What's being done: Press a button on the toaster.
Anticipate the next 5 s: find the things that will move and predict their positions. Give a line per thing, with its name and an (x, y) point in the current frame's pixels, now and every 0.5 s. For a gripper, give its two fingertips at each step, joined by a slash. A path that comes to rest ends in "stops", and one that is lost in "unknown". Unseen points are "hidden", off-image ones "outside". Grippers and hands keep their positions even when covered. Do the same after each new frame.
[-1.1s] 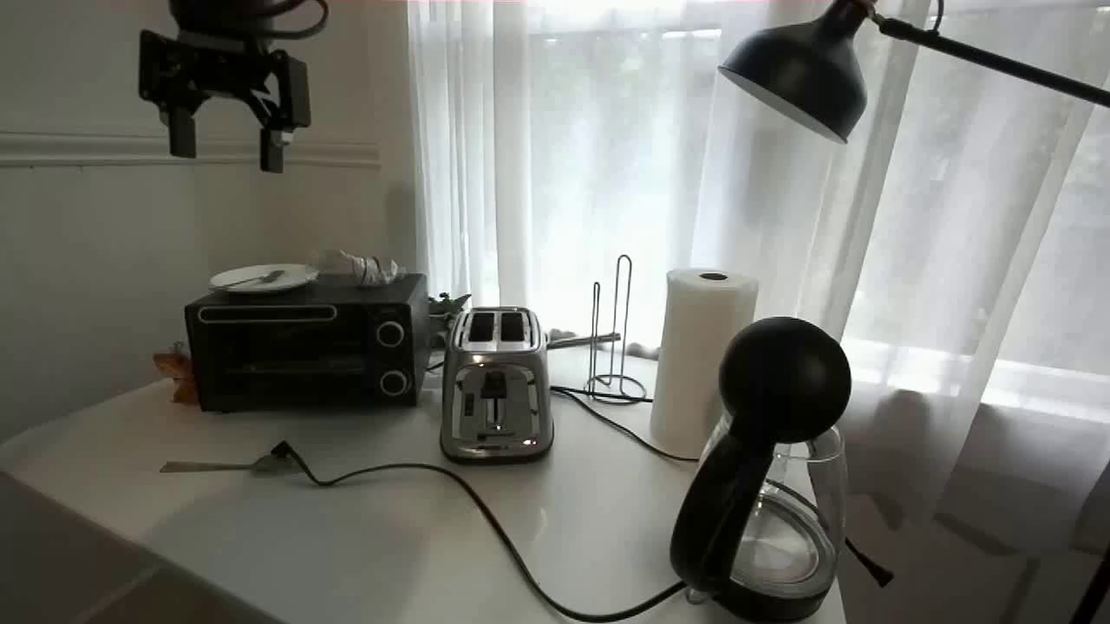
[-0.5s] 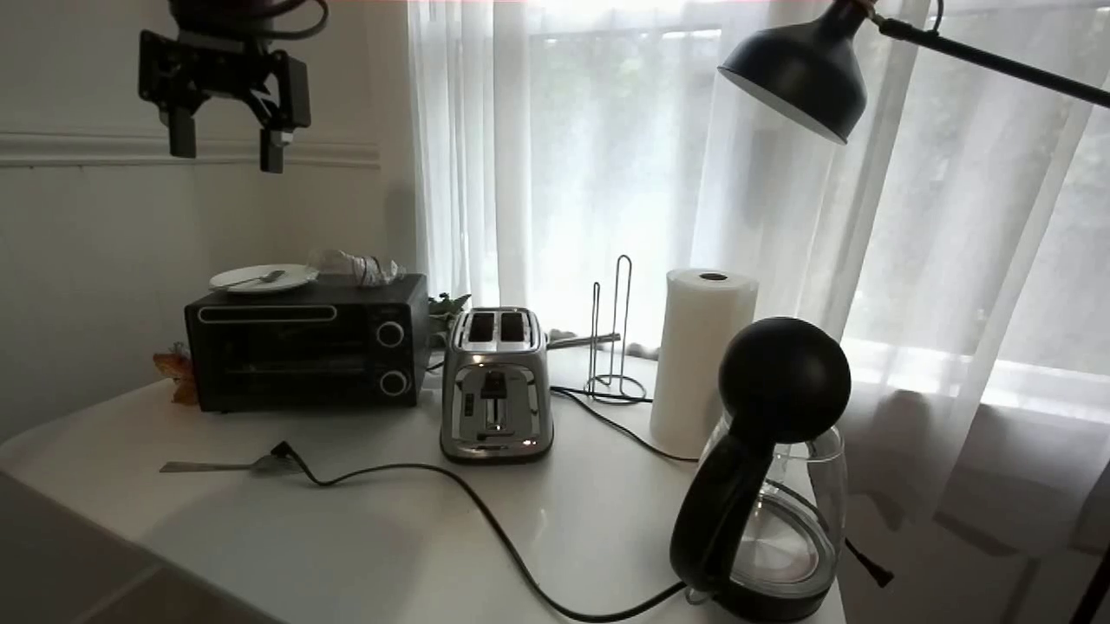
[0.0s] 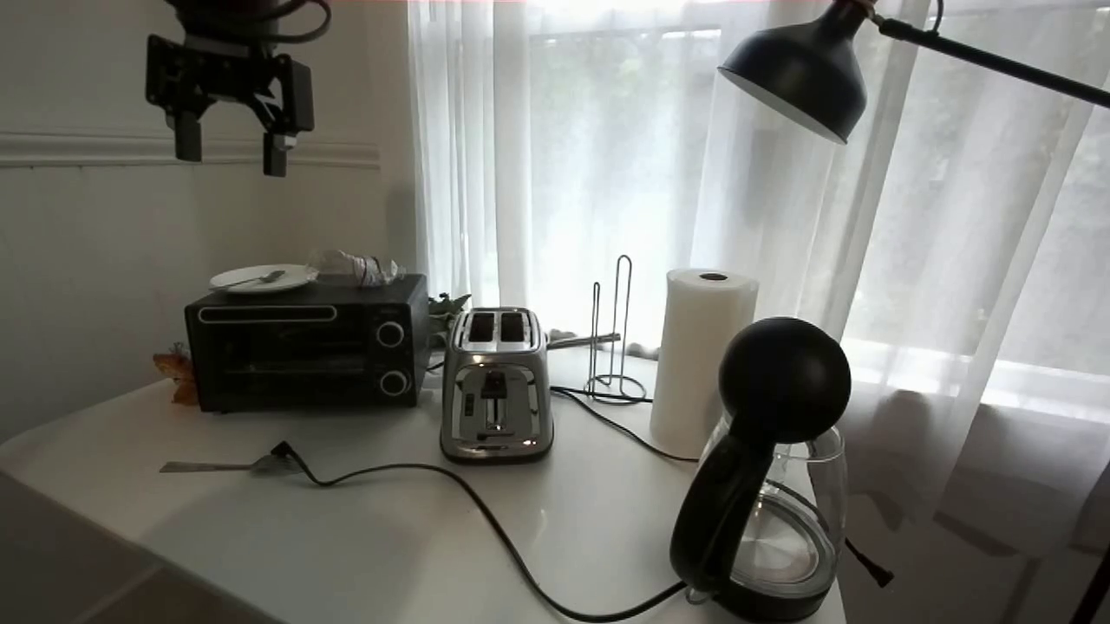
gripper: (276, 174)/(199, 161) (326, 252)/(274, 222) (341, 313)/(303, 264) (371, 375)/(340, 316) (377, 399)/(350, 338) (378, 404)/(353, 342) (404, 407)/(393, 370) (419, 405)/(418, 402) (429, 410)/(428, 409) (449, 401)/(449, 400) (456, 410)/(455, 408)

